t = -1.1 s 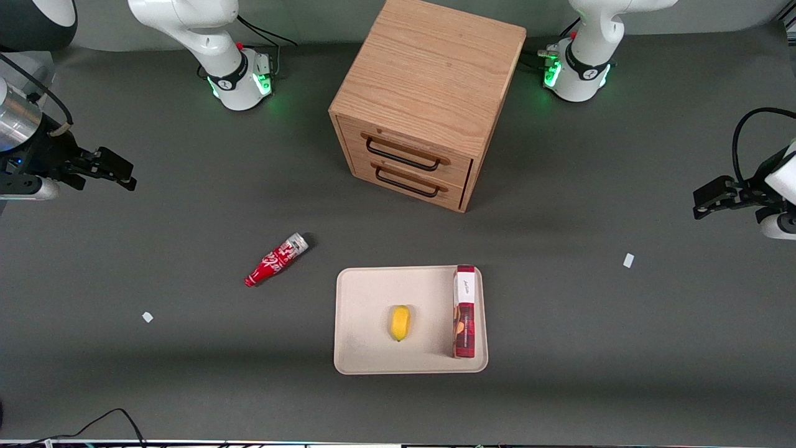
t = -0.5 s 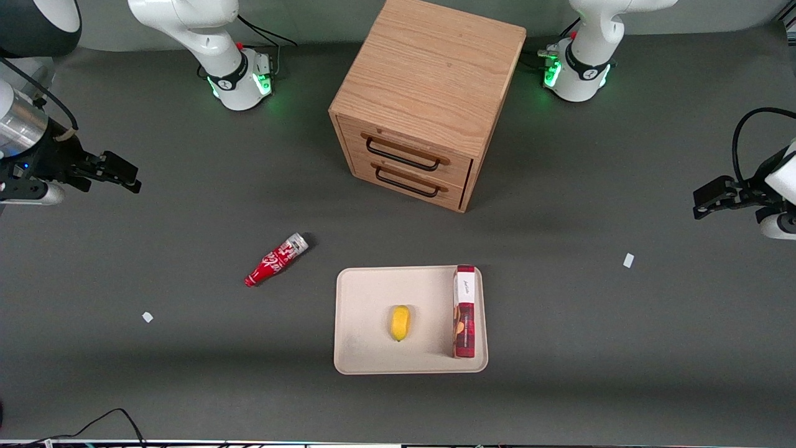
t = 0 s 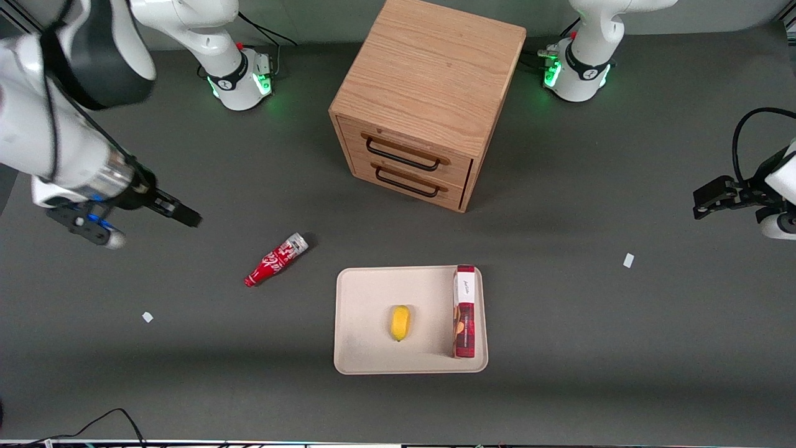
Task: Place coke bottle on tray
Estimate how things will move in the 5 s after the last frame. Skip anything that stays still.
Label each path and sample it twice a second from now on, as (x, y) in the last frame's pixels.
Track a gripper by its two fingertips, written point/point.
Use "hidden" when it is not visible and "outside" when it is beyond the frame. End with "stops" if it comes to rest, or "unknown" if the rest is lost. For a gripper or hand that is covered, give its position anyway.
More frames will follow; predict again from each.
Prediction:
red coke bottle: (277, 259) (277, 259) (277, 259) (277, 259) (276, 258) (276, 261) (270, 272) (263, 288) (326, 303) (352, 311) (352, 315)
gripper: (163, 204)/(198, 222) (232, 232)/(255, 259) (254, 236)/(273, 263) (269, 240)/(286, 266) (274, 246)/(287, 265) (277, 252)/(287, 266) (269, 263)/(282, 278) (257, 279)/(277, 289) (321, 296)/(343, 297) (343, 304)/(362, 304) (342, 310)/(361, 311)

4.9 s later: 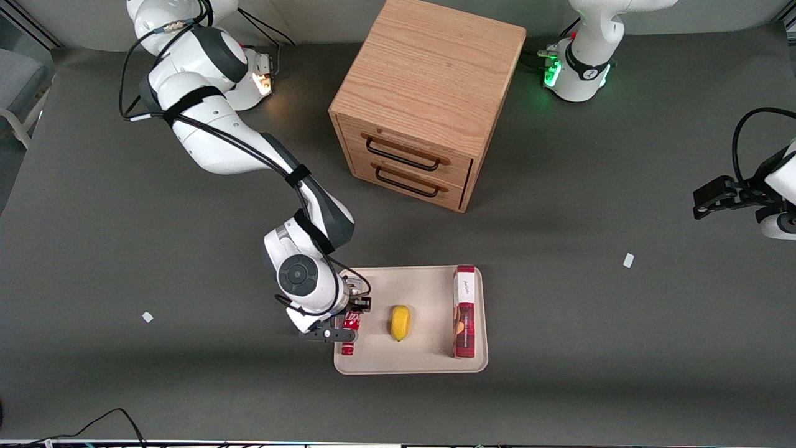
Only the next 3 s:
red coke bottle: (352, 315) (352, 316) (355, 316) (357, 316) (357, 316) (362, 316) (371, 316)
gripper: (342, 309)/(362, 310) (343, 312)/(362, 312) (334, 312)/(367, 312) (333, 316)/(367, 316) (269, 319)/(308, 323) (187, 263)/(230, 265) (136, 203)/(180, 206)

